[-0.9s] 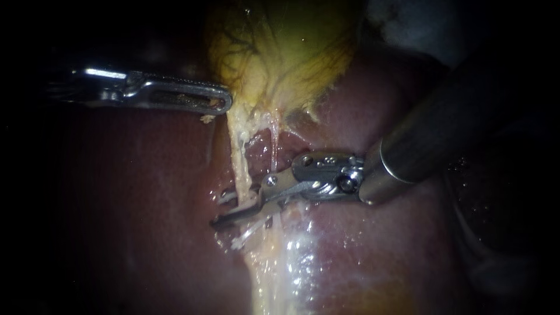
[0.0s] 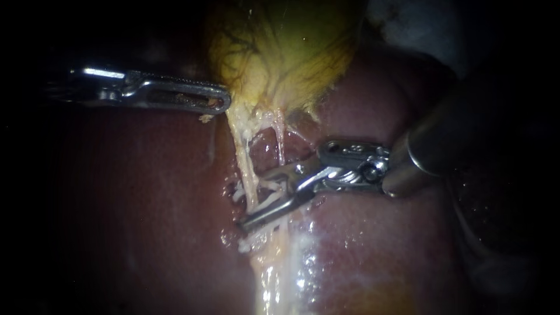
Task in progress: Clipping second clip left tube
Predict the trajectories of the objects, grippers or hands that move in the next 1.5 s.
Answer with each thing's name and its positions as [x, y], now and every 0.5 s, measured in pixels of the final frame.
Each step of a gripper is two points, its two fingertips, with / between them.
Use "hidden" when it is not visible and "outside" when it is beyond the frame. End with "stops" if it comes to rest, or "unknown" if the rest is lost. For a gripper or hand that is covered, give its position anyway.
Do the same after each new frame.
white surgical clip: [260, 199] [246, 229] [242, 230] [237, 227]
right gripper: [240, 228]/[235, 193] [230, 263]/[218, 226] [223, 256]/[213, 229] [214, 242]/[211, 232]

